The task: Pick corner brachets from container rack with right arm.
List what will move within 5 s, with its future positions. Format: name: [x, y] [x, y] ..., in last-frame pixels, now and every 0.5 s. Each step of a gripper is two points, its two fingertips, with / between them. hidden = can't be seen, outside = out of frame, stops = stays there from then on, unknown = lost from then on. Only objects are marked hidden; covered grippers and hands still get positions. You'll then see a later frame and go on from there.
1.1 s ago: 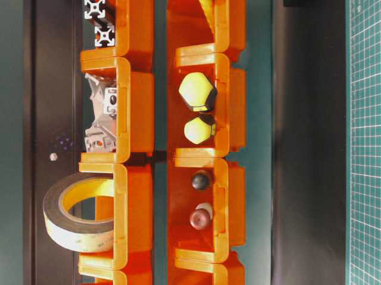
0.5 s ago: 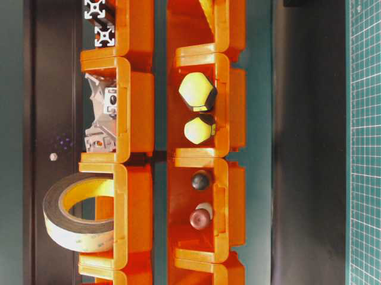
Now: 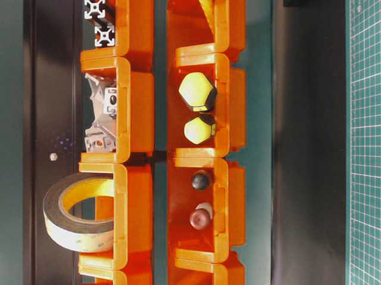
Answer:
silver corner bracket: [101, 119] [101, 119] [101, 119] [101, 119] [100, 116] [99, 117] [56, 125] hidden hidden hidden hidden
silver corner bracket: [98, 142] [98, 142] [98, 142] [98, 143] [97, 144] [97, 144] [90, 142] [90, 141] [90, 141] [90, 141] hidden
black robot gripper: outside outside outside [100, 115]/[95, 125] [114, 123]/[107, 131] [111, 124]/[105, 132] [61, 132]/[58, 138] outside outside outside outside

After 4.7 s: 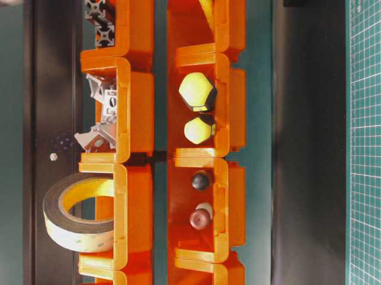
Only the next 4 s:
silver corner bracket: hidden hidden [365, 123] [368, 134] hidden hidden hidden hidden hidden
black robot gripper: outside outside [380, 119]/[375, 137] [380, 130]/[378, 147] [380, 124]/[370, 159] [380, 63]/[349, 116] outside outside outside

